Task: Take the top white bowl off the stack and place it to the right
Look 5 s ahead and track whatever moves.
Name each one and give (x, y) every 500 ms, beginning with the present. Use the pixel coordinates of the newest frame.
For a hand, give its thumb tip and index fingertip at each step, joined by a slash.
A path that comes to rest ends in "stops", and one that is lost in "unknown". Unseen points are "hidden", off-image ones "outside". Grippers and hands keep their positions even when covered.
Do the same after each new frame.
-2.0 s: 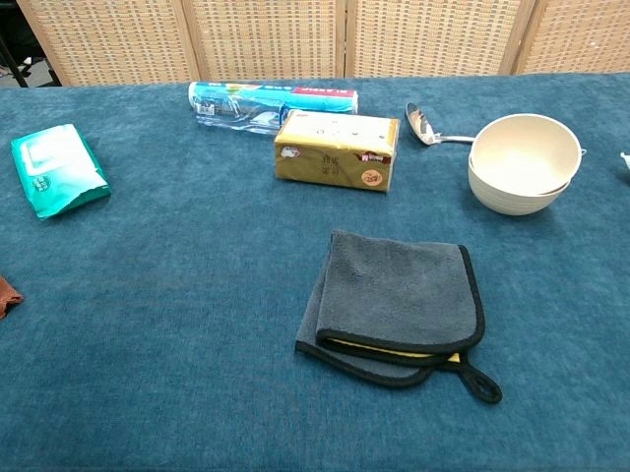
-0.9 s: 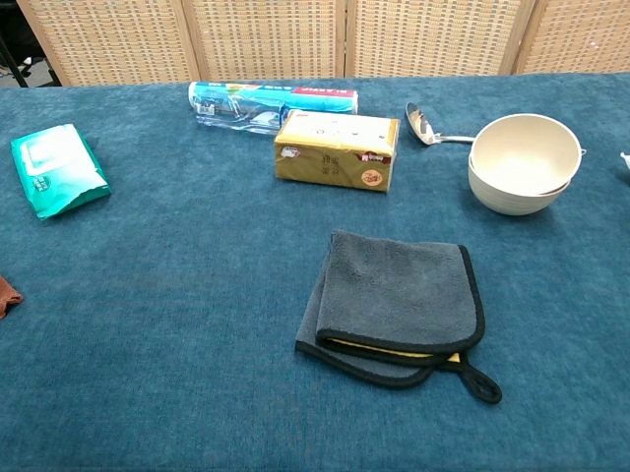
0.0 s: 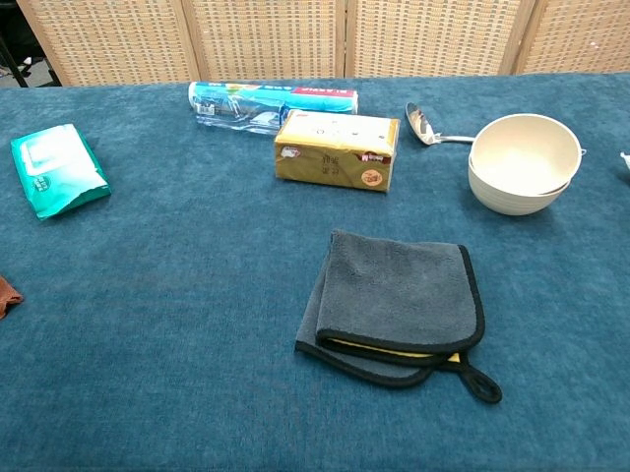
white and black robot hand: outside outside (626, 126)/(597, 46) (619, 117)/(598, 56) (588, 119)/(574, 75) (555, 123)/(541, 84) (544, 123)/(532, 89) (537, 128)/(524, 99) (531, 132)/(518, 106) (521, 135)/(511, 116) (519, 135)/(517, 123)

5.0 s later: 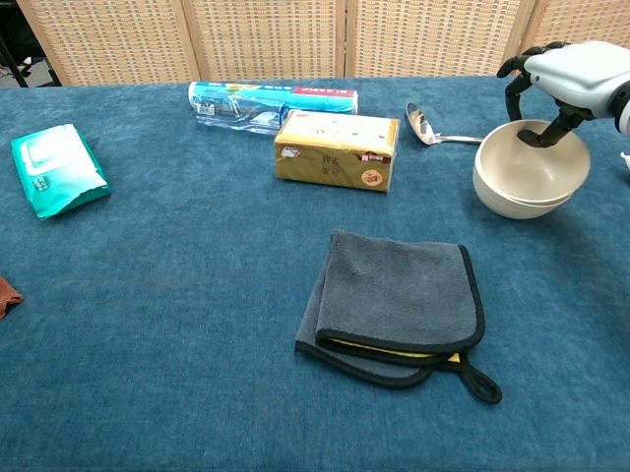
white bowl: (534, 165) (544, 168) (541, 166) (524, 146) (525, 109) (548, 85) (600, 67) (628, 103) hidden hidden hidden
white and black robot hand: (519, 135)/(518, 124) (519, 139)/(518, 129) (515, 136)/(514, 126) (508, 108)/(509, 102) (507, 71)/(507, 64) (533, 45)/(532, 37) (589, 28)/(590, 19) outside outside outside outside

